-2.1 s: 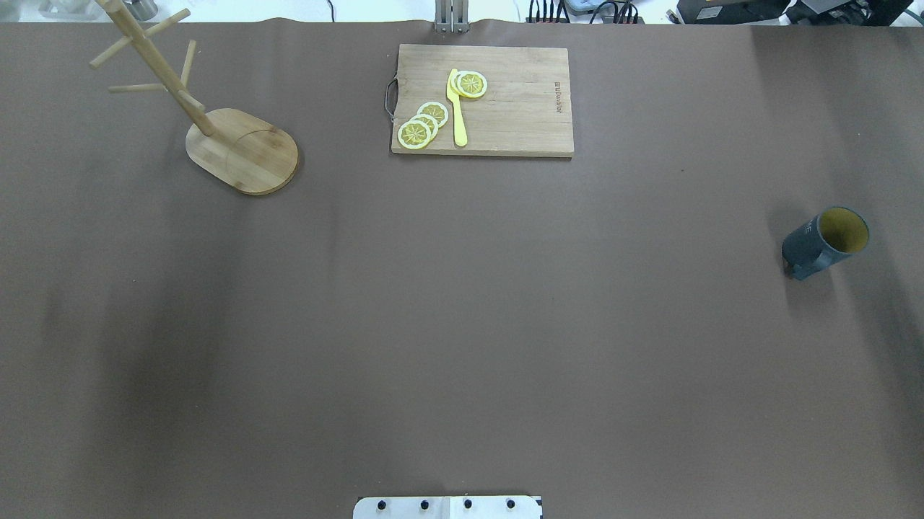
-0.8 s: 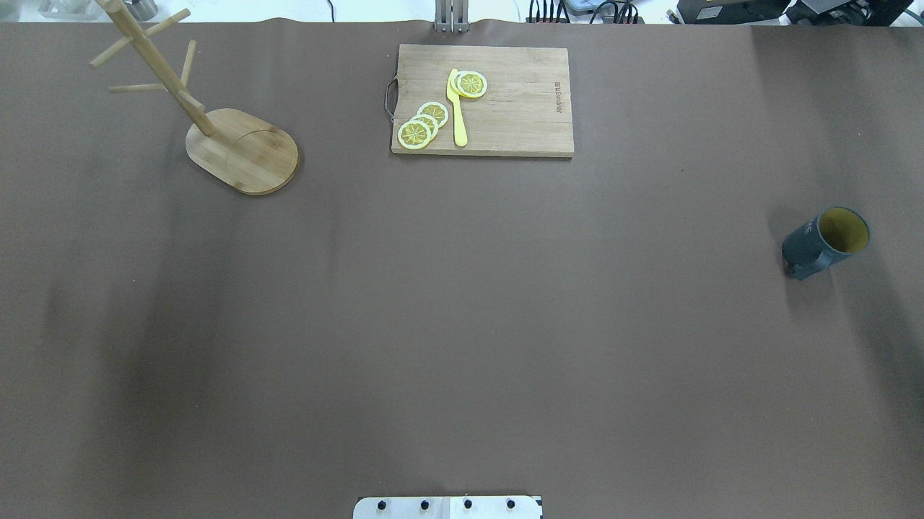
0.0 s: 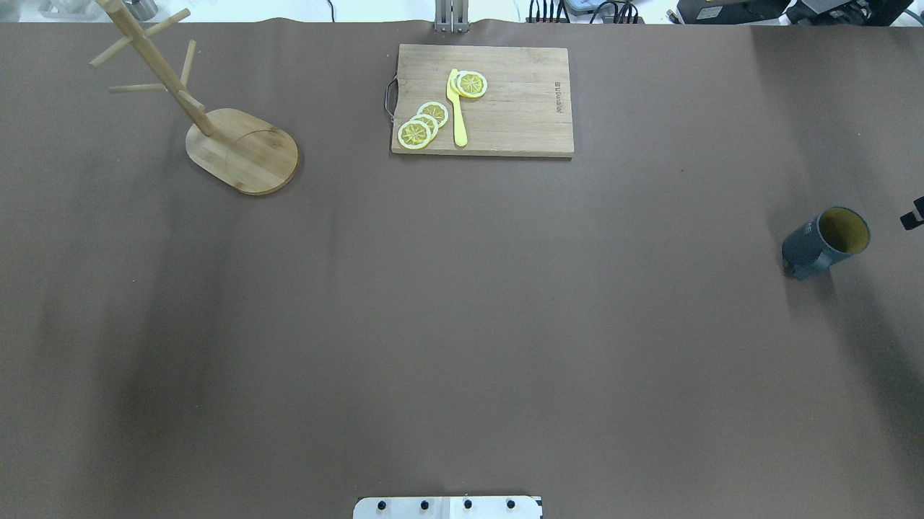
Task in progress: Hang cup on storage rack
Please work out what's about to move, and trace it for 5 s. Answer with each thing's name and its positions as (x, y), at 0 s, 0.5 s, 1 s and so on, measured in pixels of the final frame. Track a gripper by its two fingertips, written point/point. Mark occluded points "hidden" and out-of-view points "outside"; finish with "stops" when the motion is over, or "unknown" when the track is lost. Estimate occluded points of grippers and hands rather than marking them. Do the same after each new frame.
blue cup with yellow interior: (824, 242) (824, 242) (824, 242) (824, 242) (824, 242) (824, 242) (806, 238) (769, 228) (592, 238) (512, 253) (453, 275)
robot's right gripper: (898, 226)/outside (849, 213)/(897, 212) (822, 205)/(866, 205) (814, 203)/(855, 206) (834, 225)/(873, 227) (835, 243)/(868, 243) (837, 244)/(845, 244) (803, 228)/(805, 228) (608, 246)/(610, 247) (495, 272)/(497, 273) (473, 284)/(477, 286)

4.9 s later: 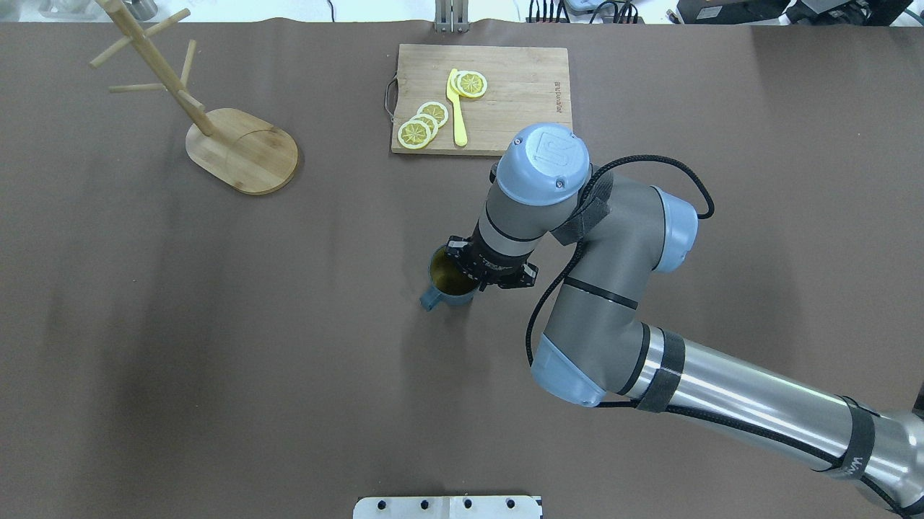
blue cup with yellow interior: (453, 275) (455, 274) (455, 274) (455, 274) (455, 274) (455, 274) (455, 274) (455, 274) (454, 271) (453, 268) (398, 186)
robot's left gripper: outside outside/(9, 205) (124, 237)/(165, 242) (297, 257)/(325, 271) (369, 271)/(391, 290) (394, 282)/(416, 303) (404, 279)/(427, 300) (412, 284)/(433, 303) (424, 295)/(432, 302) (420, 293)/(429, 298) (383, 233)/(390, 230)
robot's right gripper: (475, 284)/(478, 285) (453, 265)/(489, 279) (543, 224)/(597, 242) (651, 213)/(703, 220) (720, 210)/(772, 213) (738, 210)/(790, 211) (741, 211)/(793, 212) (741, 211)/(794, 213) (742, 210)/(794, 212) (746, 205)/(799, 208) (750, 202)/(804, 205)

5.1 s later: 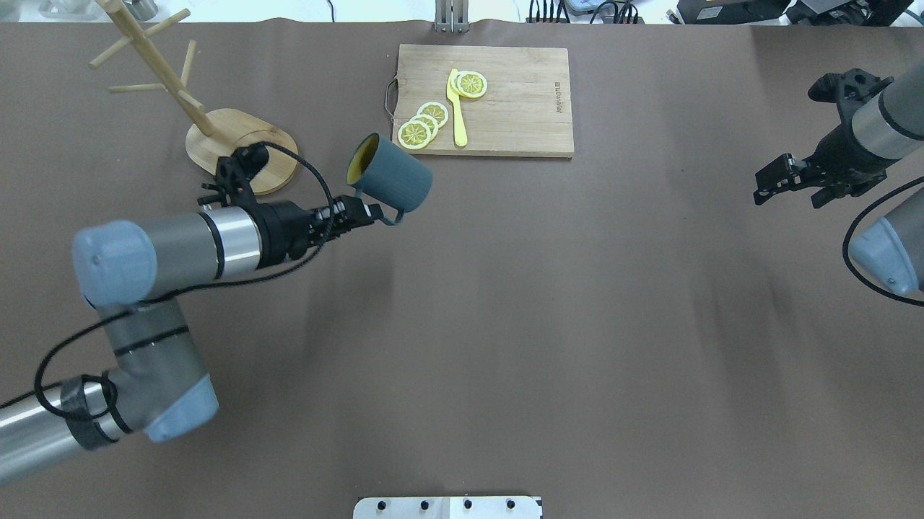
blue cup with yellow interior: (390, 174) (325, 105) (261, 36) (231, 25) (210, 27) (196, 31) stops
robot's left gripper: (372, 215)/(379, 211) (301, 116)/(304, 104) (257, 52)/(252, 37) (221, 36)/(213, 22) (201, 32)/(191, 19) (188, 46)/(178, 33) (187, 52)/(175, 37) (187, 60)/(167, 34) (166, 89)/(126, 37) (119, 152)/(81, 97) (40, 168)/(47, 155)
robot's right gripper: (751, 202)/(804, 205) (756, 197)/(809, 200) (756, 193)/(809, 196) (758, 194)/(811, 197) (759, 196)/(812, 199) (759, 196)/(812, 199) (757, 197)/(811, 200) (755, 199)/(809, 202) (756, 199)/(810, 202) (758, 198)/(812, 201) (798, 179)/(853, 179)

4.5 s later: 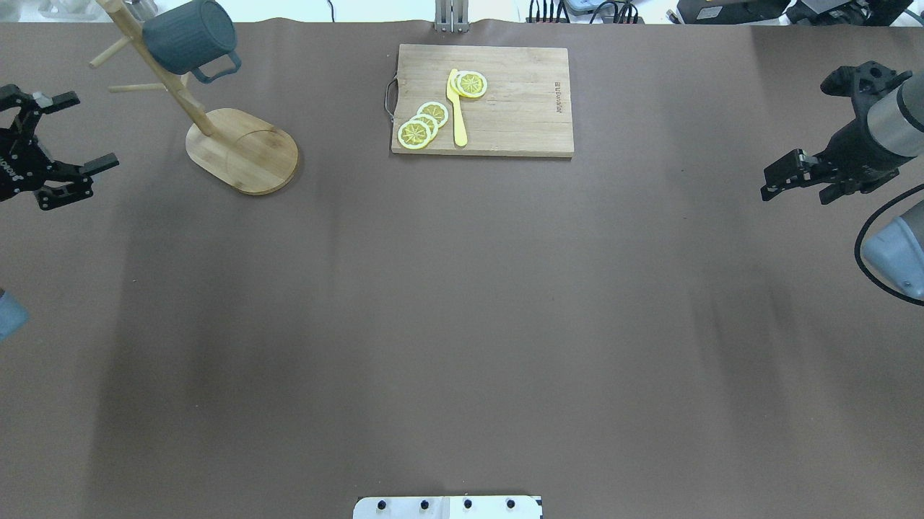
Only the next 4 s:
robot's left gripper: (116, 155)/(80, 101) (36, 168)/(46, 156) outside outside outside outside outside outside outside
robot's right gripper: (758, 198)/(812, 201) (801, 178)/(856, 178) (902, 179)/outside outside outside outside outside outside outside

